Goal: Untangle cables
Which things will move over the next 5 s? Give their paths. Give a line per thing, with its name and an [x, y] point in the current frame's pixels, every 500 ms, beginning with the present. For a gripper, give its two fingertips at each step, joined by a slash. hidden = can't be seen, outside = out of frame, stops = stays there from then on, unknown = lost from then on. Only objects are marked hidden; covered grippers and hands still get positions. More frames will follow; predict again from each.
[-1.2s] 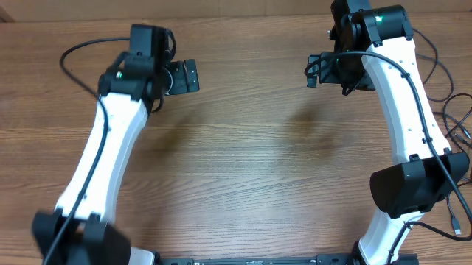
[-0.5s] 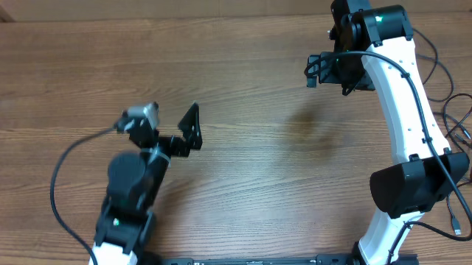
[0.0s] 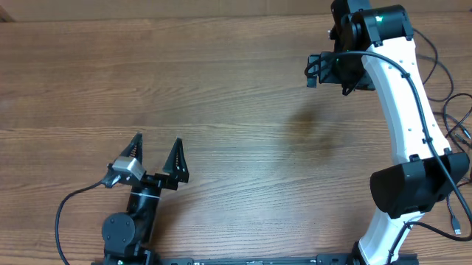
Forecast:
robot's left gripper: [143, 134]/[179, 138] [142, 154]/[178, 156] [140, 153]/[177, 158] stops
robot's right gripper: [313, 84]/[353, 86] [313, 84]/[353, 86] [313, 84]/[353, 86] [313, 84]/[353, 86] [313, 84]/[353, 86] [312, 81]/[352, 84] [298, 24]/[335, 32] [299, 58]/[333, 61] [304, 114]/[334, 111] [309, 144]/[339, 139] [317, 152]/[347, 148]

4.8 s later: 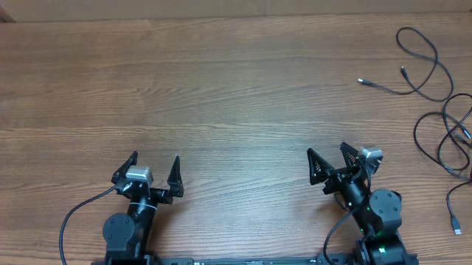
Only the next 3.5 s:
robot's right gripper: [312, 150]/[342, 145] [324, 152]/[356, 147] [320, 156]/[358, 144] stops

